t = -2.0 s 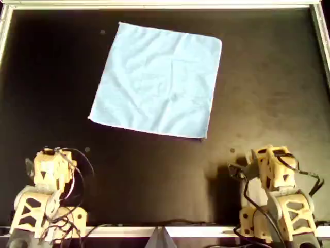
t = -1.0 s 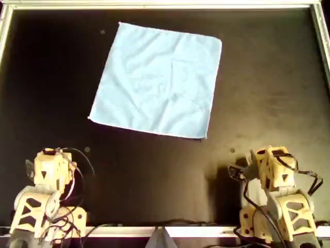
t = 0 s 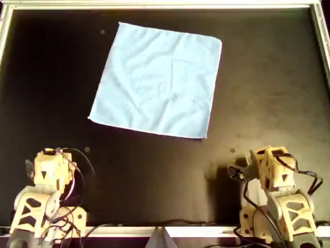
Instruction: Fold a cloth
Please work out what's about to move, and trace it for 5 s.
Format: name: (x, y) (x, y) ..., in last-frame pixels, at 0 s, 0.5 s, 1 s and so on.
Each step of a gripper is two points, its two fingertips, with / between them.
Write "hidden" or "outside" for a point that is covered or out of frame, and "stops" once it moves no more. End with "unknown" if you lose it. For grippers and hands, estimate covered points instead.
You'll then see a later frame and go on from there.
left gripper: (58, 157)/(61, 157) (64, 138)/(67, 137) (74, 133)/(77, 132) (74, 133)/(77, 132) (74, 133)/(77, 132) (75, 134)/(77, 133) (77, 139)/(80, 138) (81, 141)/(85, 143) (85, 133)/(90, 139) (90, 122)/(94, 130) (93, 118)/(96, 126)
right gripper: (251, 159)/(254, 158) (245, 137)/(249, 136) (238, 131)/(241, 130) (238, 131)/(241, 130) (239, 131)/(242, 129) (236, 133)/(239, 133) (225, 144)/(227, 147) (215, 148)/(218, 155) (212, 142)/(216, 150) (209, 139)/(213, 147) (204, 136)/(209, 144)

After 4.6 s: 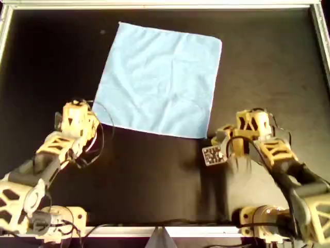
light blue cloth: (158, 81) (158, 81) (158, 81) (158, 81) (157, 82) (155, 86) (153, 95) (155, 95) (155, 86) (154, 79) (154, 73)
left gripper: (91, 120)/(95, 128) (93, 117)/(97, 126) (95, 114)/(98, 123) (96, 115)/(98, 121) (96, 119)/(97, 121) (95, 127)/(97, 129) (98, 142)/(99, 144) (104, 135)/(105, 137) (105, 108)/(107, 110) (103, 92)/(104, 95) (99, 74)/(100, 76)
right gripper: (208, 138)/(213, 146) (203, 135)/(208, 143) (198, 132)/(203, 140) (198, 133)/(202, 139) (200, 136)/(202, 138) (201, 137)/(203, 139) (205, 141)/(207, 143) (209, 132)/(211, 134) (206, 102)/(207, 105) (200, 77)/(202, 79) (201, 57)/(202, 59)

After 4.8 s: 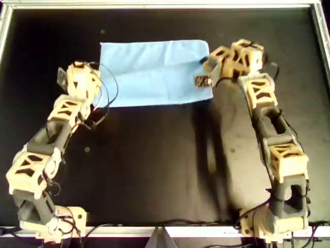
light blue cloth: (154, 74) (154, 71) (154, 71) (154, 70) (154, 70) (153, 70) (150, 70) stops
left gripper: (98, 79)/(100, 81) (100, 66)/(102, 68) (100, 63)/(102, 65) (100, 59)/(102, 61) (99, 57)/(102, 60) (97, 56)/(100, 60) (91, 55)/(95, 61) (94, 65)/(99, 73) (74, 68)/(79, 76) (45, 83)/(49, 86) (39, 108)/(42, 106)
right gripper: (200, 61)/(201, 63) (203, 52)/(204, 54) (207, 48)/(208, 53) (211, 45)/(213, 53) (218, 32)/(219, 41) (229, 7)/(229, 17) (234, 6)/(233, 15) (224, 16)/(224, 26) (228, 28)/(229, 37) (246, 58)/(247, 68) (259, 83)/(259, 95)

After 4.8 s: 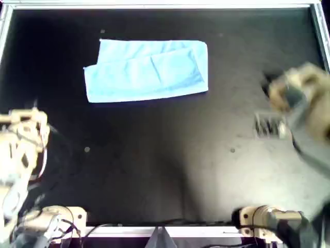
left gripper: (34, 103)/(37, 102) (46, 115)/(49, 114) (57, 127)/(61, 125) (66, 123)/(69, 124) (79, 113)/(83, 120) (86, 98)/(89, 108) (88, 92)/(91, 102) (93, 89)/(96, 98) (98, 90)/(101, 96) (101, 90)/(102, 93) (101, 90)/(103, 93)
right gripper: (263, 75)/(262, 87) (254, 95)/(253, 105) (244, 115)/(243, 123) (234, 118)/(234, 126) (216, 109)/(219, 117) (200, 96)/(204, 104) (196, 87)/(200, 96) (195, 84)/(198, 92) (198, 86)/(199, 91) (199, 89)/(200, 92) (199, 89)/(200, 92)

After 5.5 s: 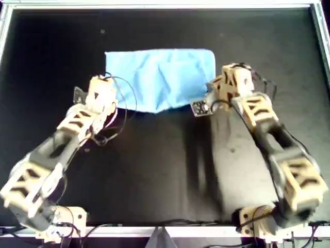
light blue cloth: (158, 80) (161, 99) (160, 109) (160, 112) (160, 115) (160, 115) (160, 115) (160, 115) (160, 115) (158, 115) (145, 113)
left gripper: (112, 97)/(113, 99) (103, 115)/(105, 118) (104, 129)/(106, 132) (98, 131)/(101, 137) (90, 130)/(95, 138) (79, 123)/(86, 129) (80, 124)/(86, 130) (81, 124)/(87, 131) stops
right gripper: (206, 90)/(208, 93) (213, 119)/(215, 121) (214, 128)/(216, 131) (218, 130)/(219, 137) (223, 134)/(223, 145) (225, 142)/(227, 152) (220, 151)/(224, 160) (215, 136)/(219, 146) (213, 130)/(217, 139) (206, 131)/(208, 134) (163, 116)/(165, 120)

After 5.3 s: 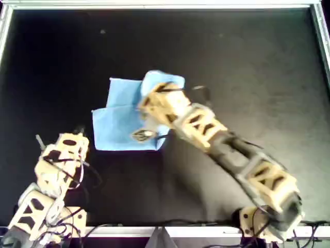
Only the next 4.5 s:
light blue cloth: (137, 112) (132, 113) (129, 113) stops
left gripper: (81, 127)/(85, 129) (81, 128)/(85, 129) (80, 128)/(85, 129) (72, 127)/(76, 128) (57, 127)/(61, 127) (51, 125)/(55, 123) (51, 125)/(55, 123) (52, 125)/(56, 123) (50, 127)/(53, 125) (47, 128)/(51, 126)
right gripper: (138, 107)/(139, 111) (115, 109)/(117, 112) (106, 114)/(109, 121) (152, 87)/(154, 98) (215, 53)/(216, 63) (271, 79)/(271, 87) (263, 100)/(266, 99) (270, 111)/(273, 109) (266, 114)/(269, 113) (262, 118)/(265, 117)

